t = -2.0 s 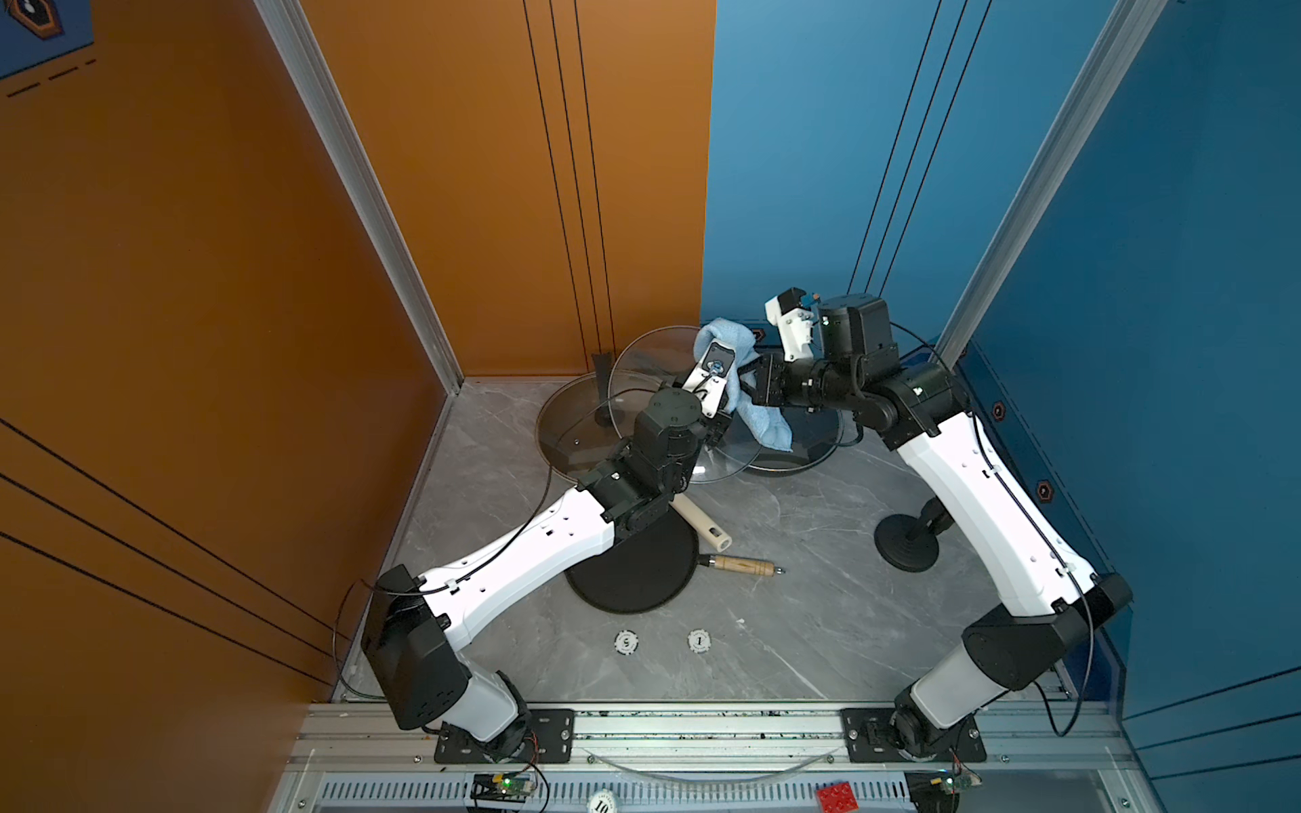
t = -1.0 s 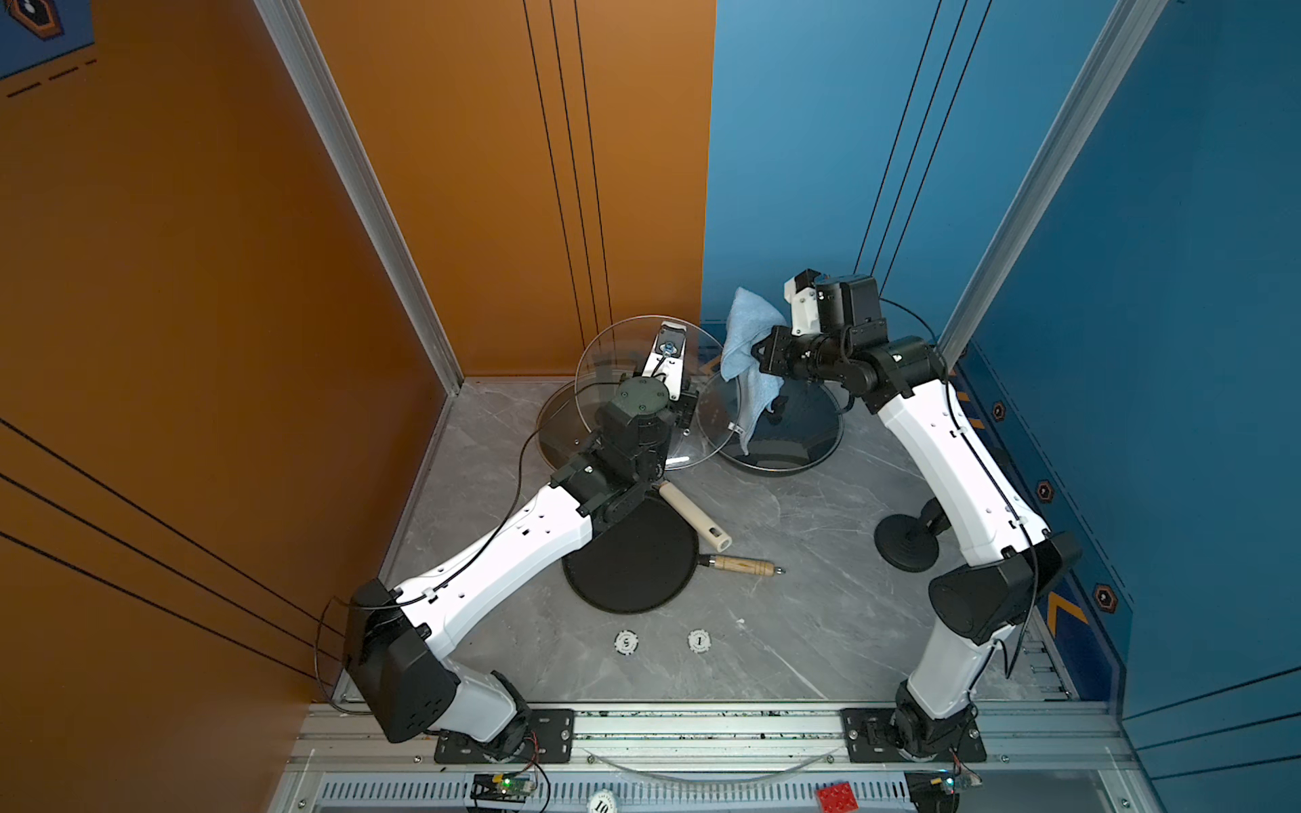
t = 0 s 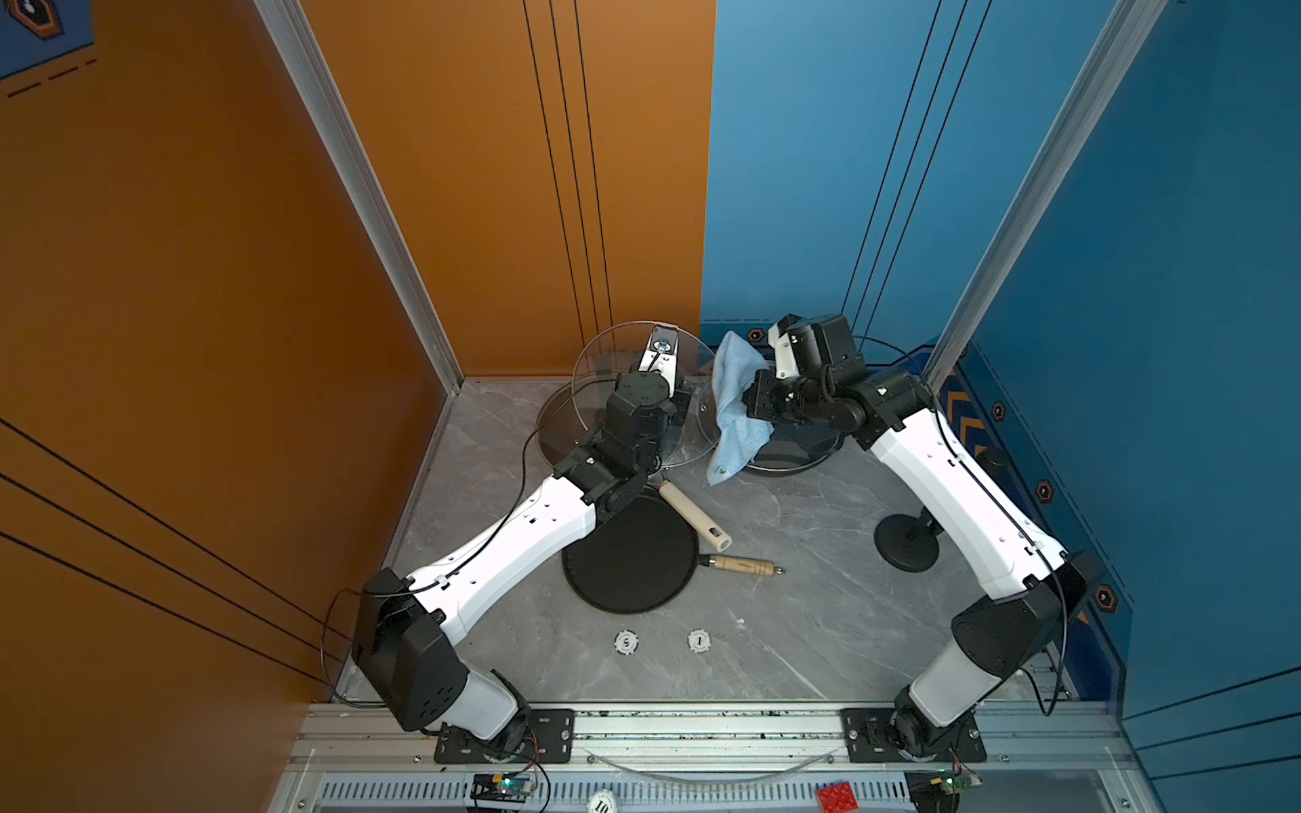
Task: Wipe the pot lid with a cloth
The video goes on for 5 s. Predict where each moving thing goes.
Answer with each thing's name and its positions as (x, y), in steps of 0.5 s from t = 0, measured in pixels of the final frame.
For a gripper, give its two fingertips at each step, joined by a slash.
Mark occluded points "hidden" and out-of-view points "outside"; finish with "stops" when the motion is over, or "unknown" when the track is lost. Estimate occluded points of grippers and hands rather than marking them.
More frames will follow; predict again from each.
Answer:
light blue cloth: (738, 404) (742, 394) (730, 404) (723, 404) (722, 420) (752, 392) (725, 404) (768, 406) (724, 397) (736, 390) (769, 384)
small glass lid: (648, 396) (650, 386) (657, 384) (657, 386) (658, 383) (650, 390) (649, 392) (634, 399) (617, 413) (606, 447) (597, 485)
robot's left gripper: (652, 357)/(670, 361) (655, 346)/(674, 349) (661, 347)/(679, 350) (661, 347)/(680, 350) (662, 345)/(680, 348) (650, 353)/(670, 355) (652, 356)/(671, 359) (628, 363)/(648, 364) (611, 377)/(629, 376) (589, 384)/(607, 380) (575, 420)/(593, 417)
robot's right gripper: (745, 398)/(748, 399) (748, 379)/(750, 380) (738, 397)/(740, 397) (743, 385)/(745, 385) (716, 416)/(719, 416) (755, 382)/(758, 382) (709, 413)/(711, 413) (785, 392)/(787, 393) (732, 386)/(734, 386) (666, 421)/(667, 421) (763, 378)/(766, 379)

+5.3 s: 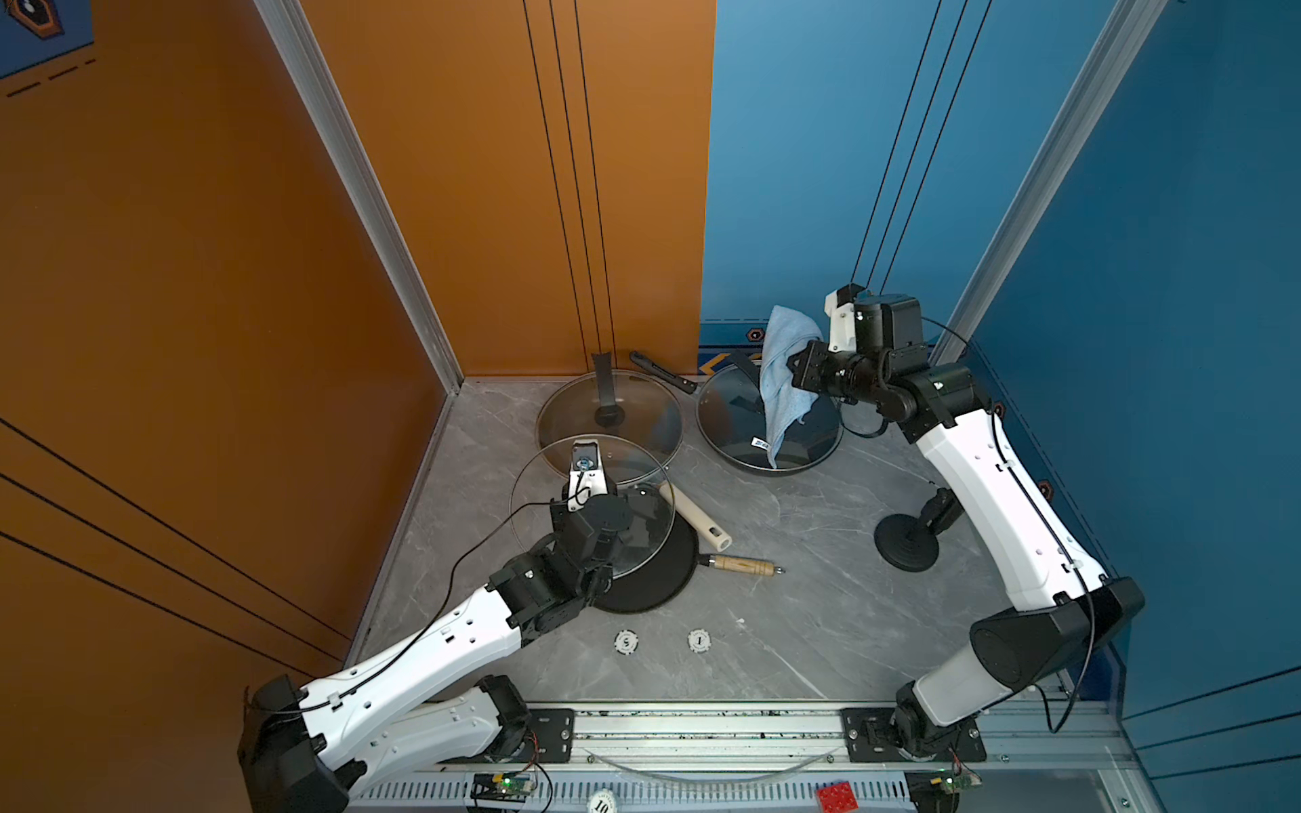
light blue cloth: (789, 380) (797, 384) (817, 385) (844, 389) (850, 395) (852, 396) (850, 398) stops
small glass lid: (592, 508) (594, 549) (608, 556) (623, 552) (629, 549) (630, 549) (628, 549) (630, 551) stops
robot's left gripper: (584, 472)/(602, 471) (581, 517)/(597, 515) (598, 530)/(614, 528) (610, 533)/(625, 530) stops
robot's right gripper: (790, 363)/(793, 363) (796, 368)/(799, 369) (816, 366)/(819, 367) (849, 376)/(852, 376) (853, 384)/(856, 384) (853, 385)/(856, 385) stops

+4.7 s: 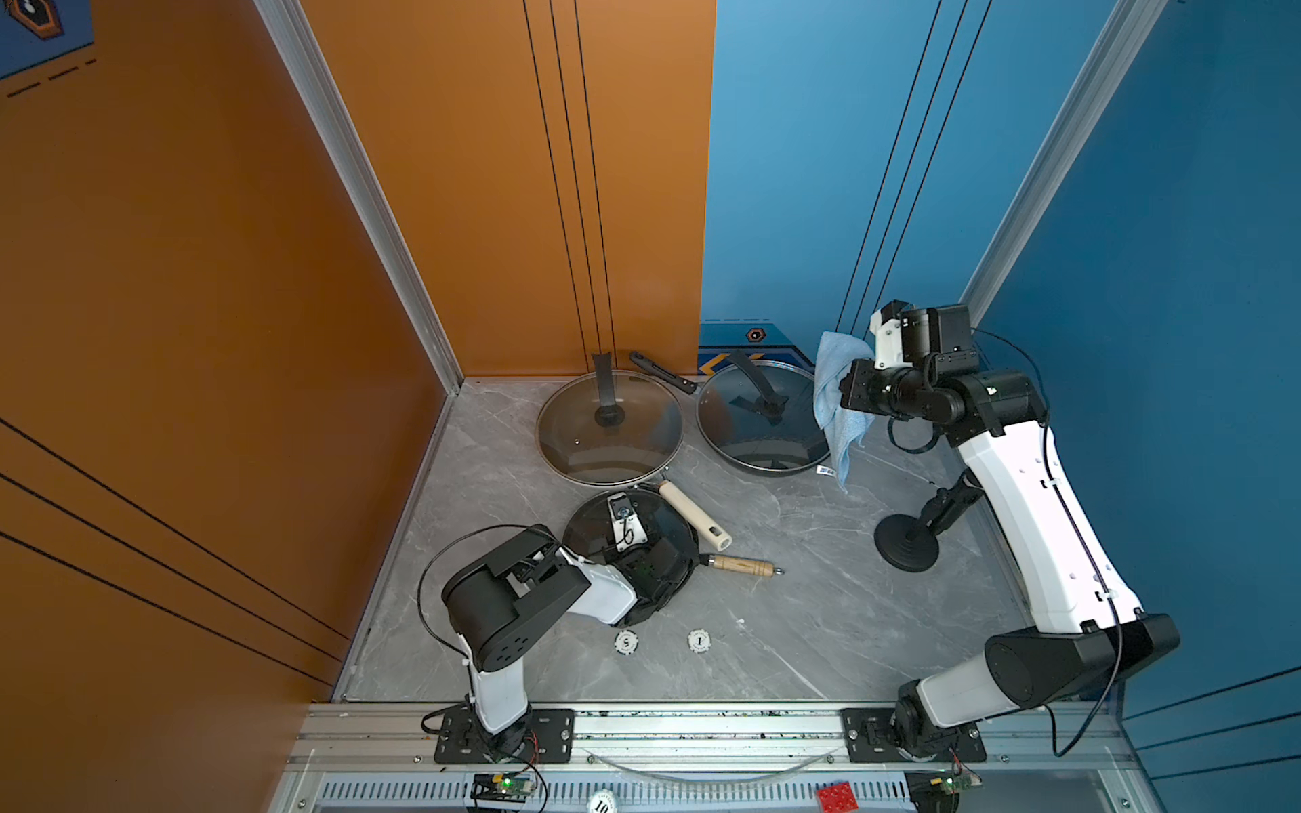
light blue cloth: (842, 402) (842, 402) (842, 402) (842, 404) (842, 409) (840, 410) (838, 410) (826, 403) (814, 396) (777, 380) (686, 401)
robot's left gripper: (613, 522)/(627, 517) (621, 535)/(635, 529) (622, 540)/(636, 533) (621, 536)/(636, 530) (621, 536)/(635, 530) (622, 535)/(637, 529) (620, 537)/(634, 530) (608, 542)/(644, 526) (600, 513)/(651, 499) (579, 450)/(633, 442) (659, 407)/(708, 420)
robot's right gripper: (843, 386)/(846, 386) (843, 387)/(846, 387) (843, 387)/(846, 388) (843, 388)/(846, 388) (842, 392)/(845, 393) (841, 393)/(844, 393) (839, 393)/(842, 393) (836, 391)/(839, 391) (817, 385)/(820, 385) (782, 358)/(784, 359) (684, 386)/(685, 387)

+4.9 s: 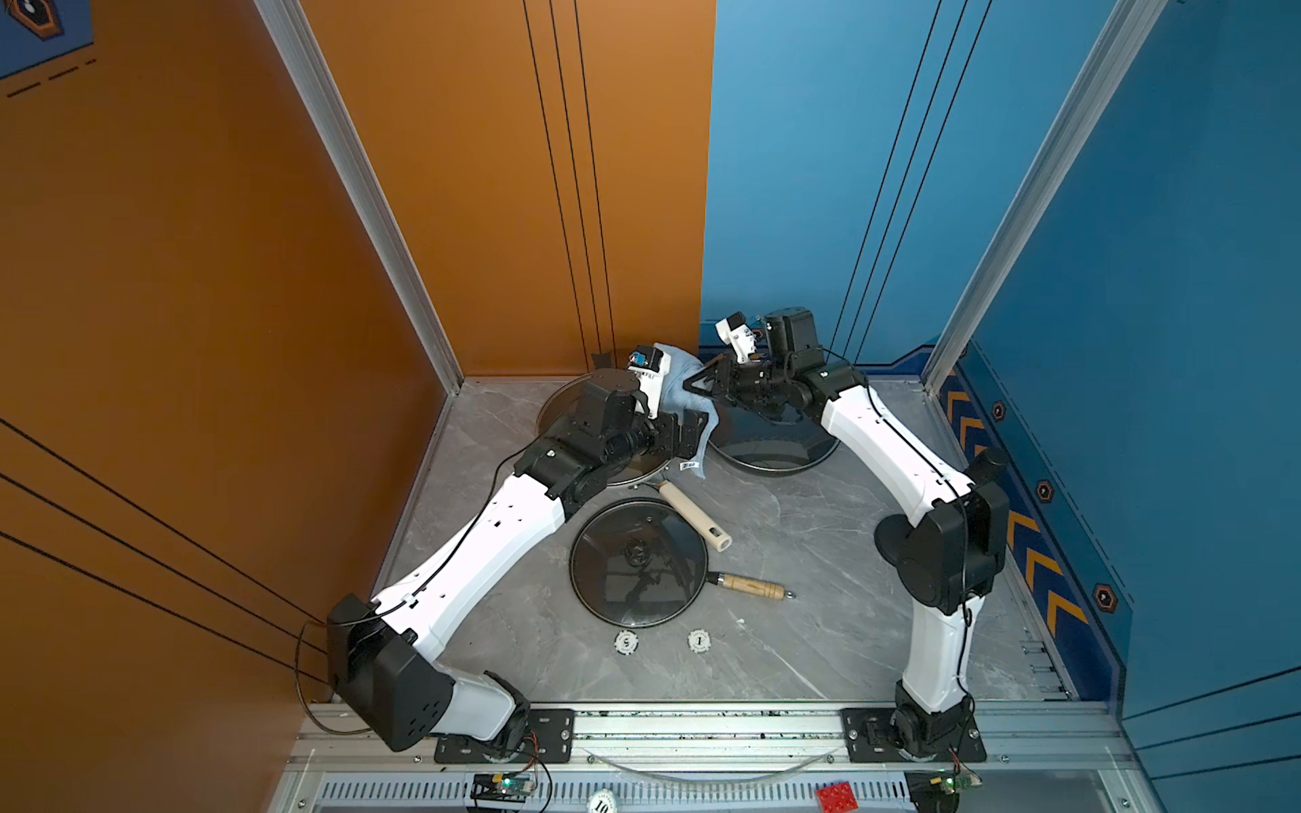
light blue cloth: (687, 402) (682, 397) (678, 394) (675, 394) (673, 396) (665, 393) (657, 393) (649, 397) stops
robot's left gripper: (656, 406)/(706, 419) (661, 399)/(709, 415) (659, 396)/(703, 415) (665, 394)/(695, 407) (662, 391)/(685, 400) (666, 387)/(674, 389) (644, 379)/(649, 380) (628, 381)/(634, 382) stops
robot's right gripper: (686, 385)/(688, 386) (681, 382)/(682, 383) (677, 383)/(678, 384) (681, 380)/(683, 381) (683, 381)/(685, 382) (679, 373)/(687, 379) (748, 332)/(770, 343) (754, 380)/(782, 378) (759, 395)/(788, 389) (758, 399)/(774, 395) (761, 398)/(775, 397)

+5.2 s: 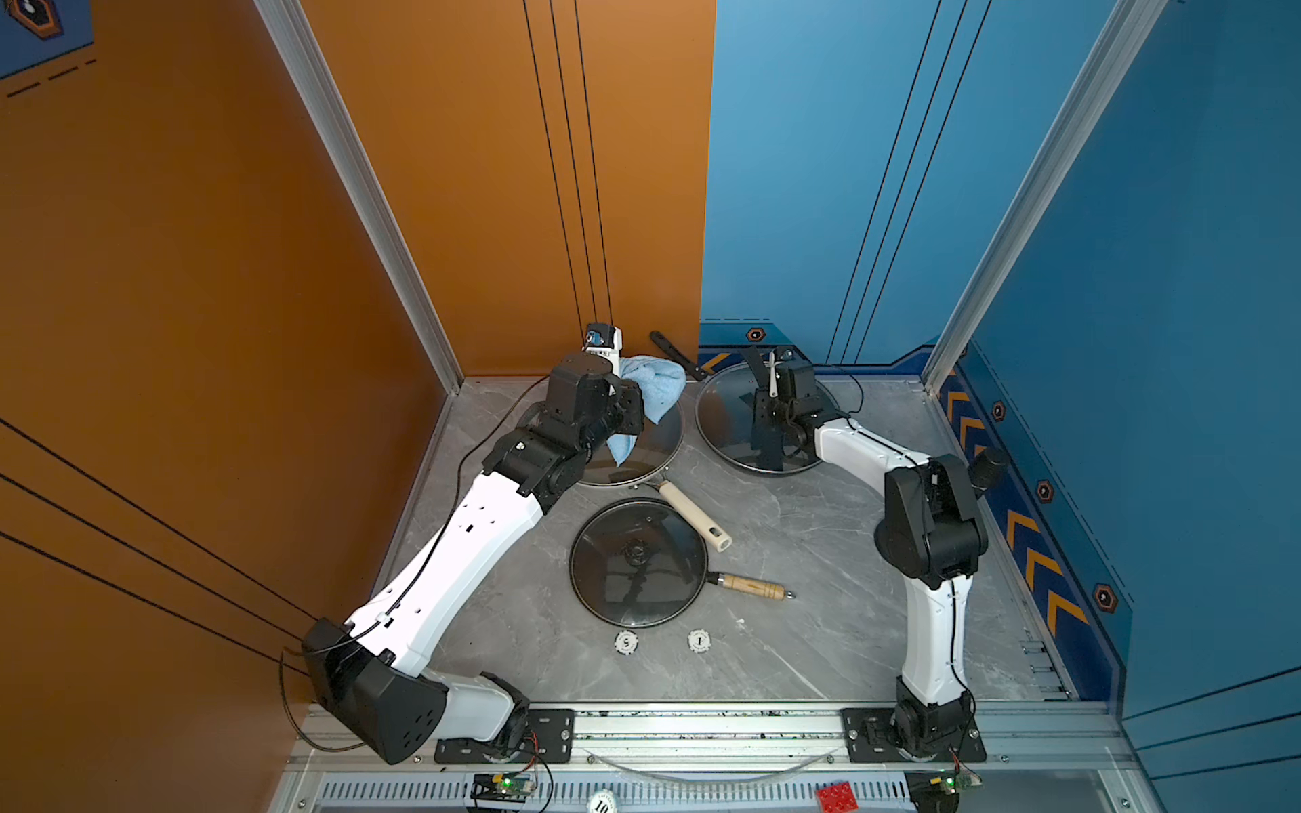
light blue cloth: (644, 398) (644, 398) (640, 409) (632, 398) (707, 394) (684, 376) (661, 358) (672, 362) (683, 366) (751, 370) (719, 405)
large glass lid with black handle: (766, 417) (766, 417) (754, 415) (750, 362) (720, 337) (717, 334) stops
robot's left gripper: (627, 385)/(634, 386) (626, 384)/(634, 385) (618, 395)/(627, 395) (614, 387)/(623, 387) (696, 375)/(704, 377) (657, 300)/(664, 300) (652, 335)/(661, 335) (713, 309)/(722, 312) (638, 364)/(645, 364) (748, 329)/(755, 334) (694, 390)/(701, 391)
robot's right gripper: (757, 397)/(777, 397) (758, 397)/(772, 397) (753, 393)/(765, 396) (760, 345)/(764, 355) (724, 322)/(721, 334) (699, 340)/(696, 352) (714, 314)/(708, 326) (705, 316)/(698, 328) (705, 315)/(699, 328) (707, 302)/(700, 314) (712, 305)/(706, 317)

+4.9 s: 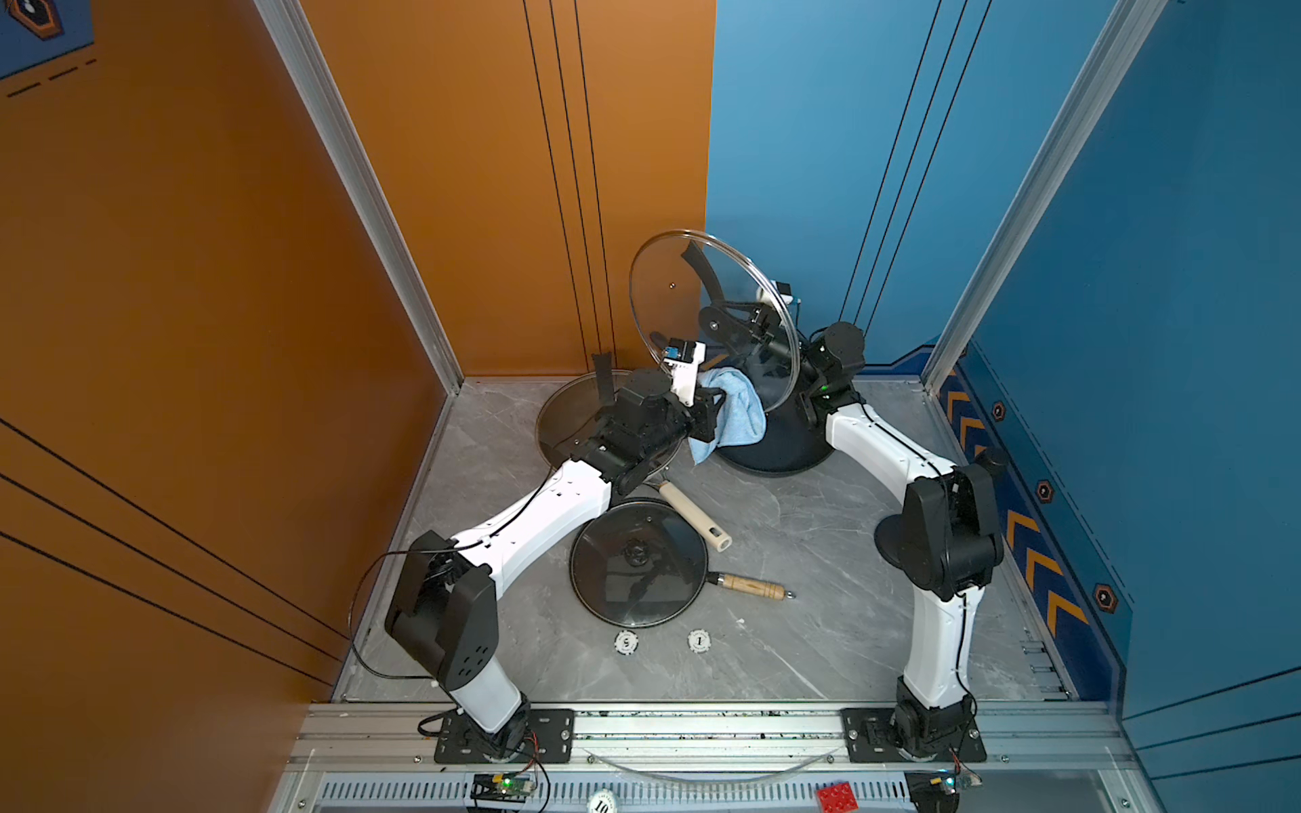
light blue cloth: (728, 411) (685, 384) (694, 372) (679, 400) (695, 341) (663, 380) (687, 356) (674, 348) (661, 341) (644, 362) (639, 367)
large glass lid with black handle: (713, 325) (707, 333) (699, 327) (699, 339) (697, 339) (693, 362) (699, 368) (694, 372) stops
robot's left gripper: (718, 389)/(725, 391) (671, 365)/(679, 366) (694, 327)/(703, 329) (664, 381)/(672, 382) (672, 317)/(682, 319) (657, 362)/(668, 364) (675, 325)/(688, 329) (598, 361)/(609, 360) (646, 315)/(657, 316) (615, 352)/(625, 351) (643, 332)/(654, 332)
robot's right gripper: (713, 302)/(707, 314) (707, 314)/(703, 325) (693, 306)/(689, 318) (696, 319)/(693, 331) (691, 320)/(688, 332) (689, 340)/(687, 351) (693, 347)/(694, 358) (682, 352)/(683, 362) stops

